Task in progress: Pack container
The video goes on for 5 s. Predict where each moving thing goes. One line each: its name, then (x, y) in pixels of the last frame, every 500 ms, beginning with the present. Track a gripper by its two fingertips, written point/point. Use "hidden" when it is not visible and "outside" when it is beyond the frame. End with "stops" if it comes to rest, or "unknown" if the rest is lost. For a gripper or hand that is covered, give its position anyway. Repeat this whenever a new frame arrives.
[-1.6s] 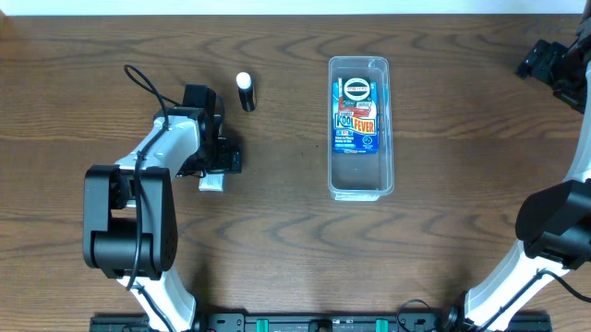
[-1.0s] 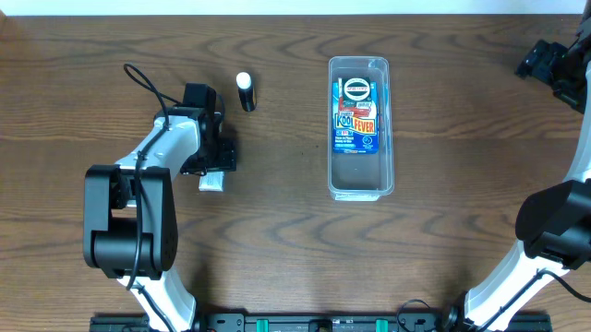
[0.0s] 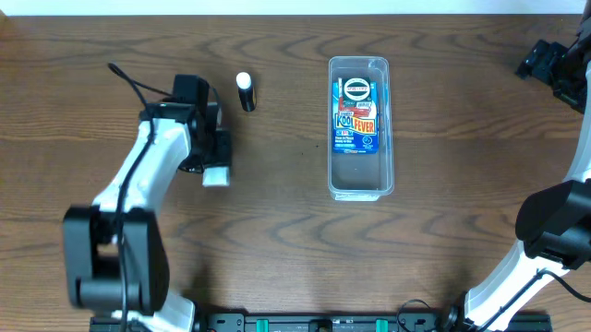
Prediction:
white and green medicine box: (217, 159) (298, 141) (357, 134) (371, 141) (368, 145) (368, 152) (370, 157) (370, 160) (366, 163) stops
robot's left gripper: (211, 161)/(228, 159) (291, 118)/(309, 119) (362, 131)/(380, 134) (359, 135)/(377, 138) (355, 139)/(372, 140) (359, 146)/(376, 147) (364, 152)/(381, 154) (362, 152)/(383, 155) (363, 151)/(386, 154) (338, 123)/(364, 127) (221, 86)/(268, 79)

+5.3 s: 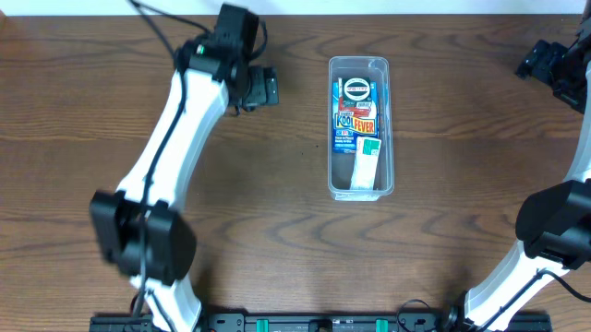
small dark bottle with white cap: (246, 91) (246, 91) (246, 91) (246, 91) (246, 91) (246, 91) (245, 92) (245, 93) (246, 91) (253, 78) (309, 108)
robot's left gripper: (220, 96)/(266, 92) (210, 71)/(256, 66) (219, 76)/(262, 75) (220, 85)/(261, 85) (223, 91)/(262, 91) (224, 87)/(263, 88) (232, 88)/(255, 88) (236, 86)/(251, 87) (237, 89)/(249, 89) (248, 72)/(262, 73) (305, 100)/(319, 103)

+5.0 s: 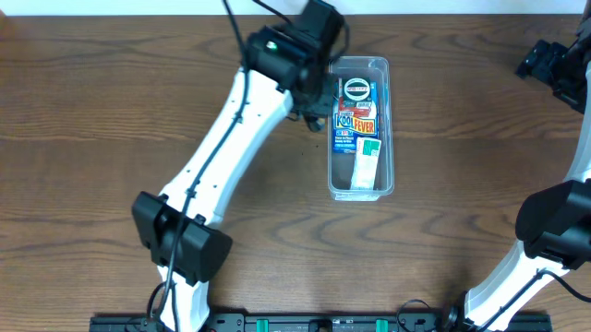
small dark bottle with white cap: (313, 110) (341, 134) (346, 145) (352, 150) (349, 152) (346, 155) (346, 159) (348, 158) (345, 164) stops
robot's left gripper: (308, 102)/(322, 104) (338, 129)/(352, 131) (340, 135)/(353, 138) (346, 139)/(360, 142) (339, 143)/(352, 146) (340, 146)/(353, 148) (339, 151)/(352, 153) (342, 148)/(356, 150) (340, 146)/(361, 149) (346, 136)/(367, 140) (322, 113)/(372, 126)

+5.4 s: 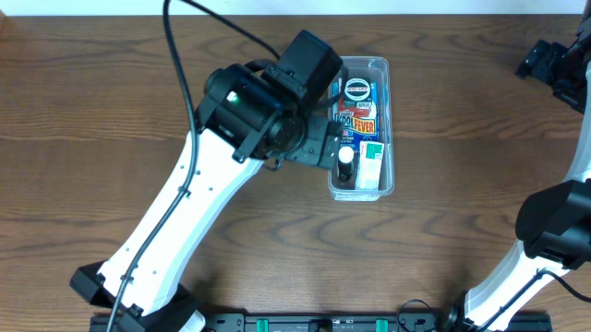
robot's left gripper: (271, 135)/(326, 149) (263, 145)/(318, 159) (276, 137)/(325, 159) (218, 160)/(266, 171) (173, 180)/(221, 181) (145, 183)/(197, 179) (147, 184)/(196, 178) (151, 190)/(199, 184) stops

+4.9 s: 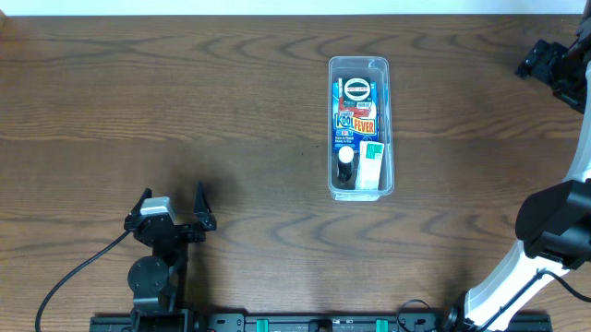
robot's right gripper: (527, 76)/(574, 103) (493, 51)/(554, 74) (450, 94)/(508, 104) (426, 161)/(479, 160) (432, 176)/(485, 176) (436, 183)/(489, 182) stops

